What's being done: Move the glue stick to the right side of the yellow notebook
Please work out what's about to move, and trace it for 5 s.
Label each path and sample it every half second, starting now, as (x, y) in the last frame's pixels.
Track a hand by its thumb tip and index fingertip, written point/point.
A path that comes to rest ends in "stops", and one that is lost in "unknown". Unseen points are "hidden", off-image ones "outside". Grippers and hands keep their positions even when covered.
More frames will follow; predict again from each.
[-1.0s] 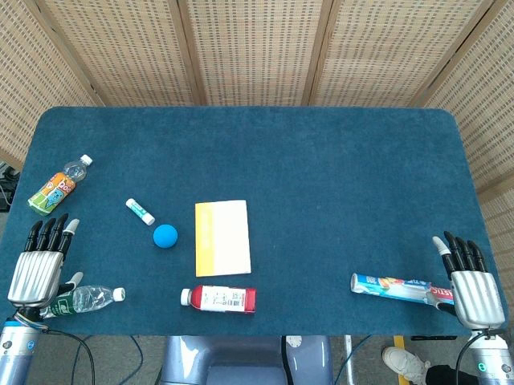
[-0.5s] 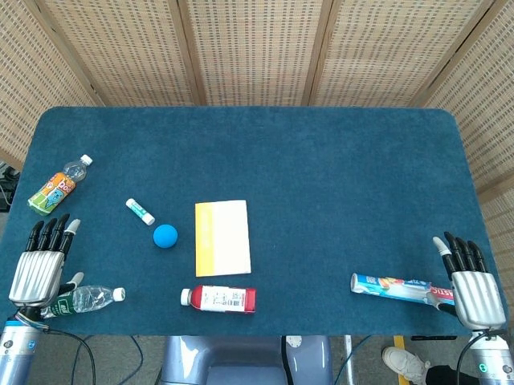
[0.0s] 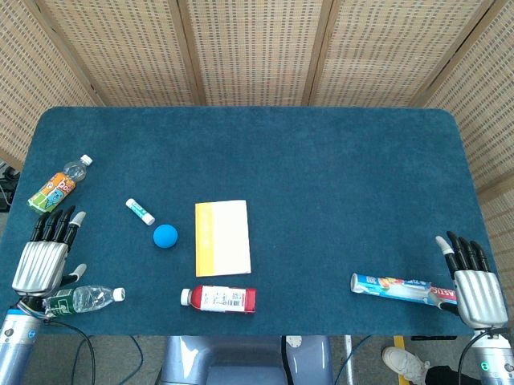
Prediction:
white and green glue stick: (141, 212) (141, 212) (141, 212) (141, 212) (141, 212) (141, 212) (138, 212) (136, 214) (144, 208) (189, 202) (227, 219)
left robot hand: (84, 265)/(84, 213) (98, 240)/(109, 195) (118, 224)/(132, 192) (125, 226)/(137, 199) (133, 224)/(144, 200) (136, 224)/(147, 201) (135, 223)/(145, 202) (135, 222)/(145, 205) (143, 217)/(154, 199) (189, 212)/(200, 196) (225, 228)/(238, 216)
right robot hand: (430, 294)/(438, 237) (430, 292)/(438, 236) (431, 290)/(440, 235) (432, 290)/(441, 234) (432, 290)/(442, 234) (432, 290)/(443, 234) (432, 290)/(443, 234) (433, 290)/(443, 234) (434, 290)/(445, 234) (438, 287)/(451, 231) (446, 284)/(462, 228)

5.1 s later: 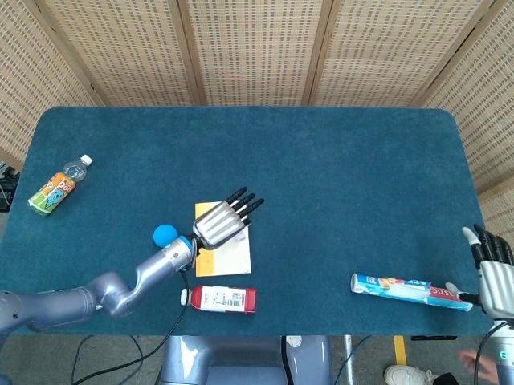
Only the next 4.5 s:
white and green glue stick: (234, 224) (246, 233) (256, 235) (260, 236) (261, 237) (264, 238) stops
left robot hand: (231, 232)/(245, 221) (240, 241)/(256, 234) (249, 241)/(267, 237) (253, 241)/(271, 238) (254, 242)/(273, 239) (255, 243)/(277, 240) (254, 243)/(281, 236) (245, 235)/(274, 218) (198, 238)/(220, 204) (112, 269)/(115, 220)
right robot hand: (447, 284)/(464, 228) (455, 281)/(474, 225) (460, 279)/(480, 225) (462, 279)/(483, 225) (462, 279)/(483, 225) (463, 279)/(484, 225) (462, 279)/(483, 225) (459, 279)/(479, 225) (454, 281)/(472, 226) (448, 283)/(463, 228)

